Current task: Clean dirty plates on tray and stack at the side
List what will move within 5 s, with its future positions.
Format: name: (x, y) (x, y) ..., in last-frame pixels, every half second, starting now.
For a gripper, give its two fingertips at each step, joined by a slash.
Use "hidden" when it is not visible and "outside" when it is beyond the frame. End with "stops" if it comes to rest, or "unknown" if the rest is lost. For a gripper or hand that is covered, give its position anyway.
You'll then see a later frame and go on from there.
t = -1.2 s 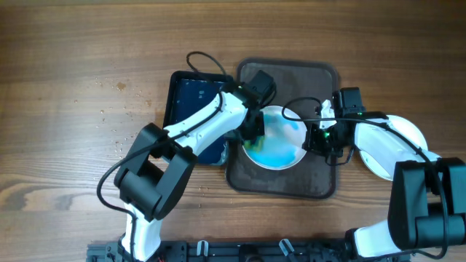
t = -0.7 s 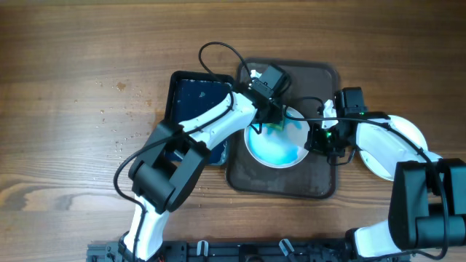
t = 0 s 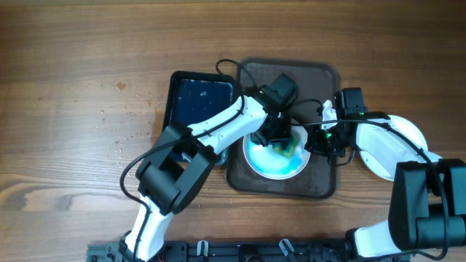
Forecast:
white plate: (276, 147) (275, 146) (277, 141) (265, 125) (220, 97) (233, 90) (282, 82) (331, 74) (381, 127) (394, 147) (395, 147)
green and yellow sponge: (285, 146) (248, 145) (197, 137) (192, 133) stops
robot's left gripper: (279, 142)/(279, 142) (245, 137)/(245, 137) (187, 126)/(188, 126) (160, 115)/(195, 102) (141, 111)/(177, 96) stops
robot's right gripper: (307, 147)/(307, 148) (306, 147)/(307, 147) (308, 144)/(309, 144) (312, 119)/(312, 119) (250, 93)/(251, 93) (243, 88)/(243, 87) (241, 85)/(242, 85) (318, 78)/(318, 78) (421, 172)/(421, 172) (339, 122)/(352, 123) (316, 140)/(352, 116)

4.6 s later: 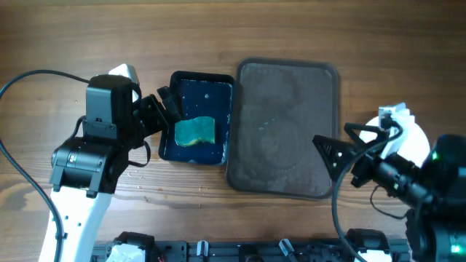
robot's left gripper: (141, 111)/(177, 96) (141, 111)/(177, 96) (141, 111)/(177, 96) (141, 111)/(177, 96) (134, 110)/(171, 95) (128, 136)/(166, 138) (144, 139)/(178, 142) stops
robot's right gripper: (316, 138)/(345, 126) (319, 152)/(359, 121) (315, 145)/(354, 127) (313, 147)/(351, 130) stops

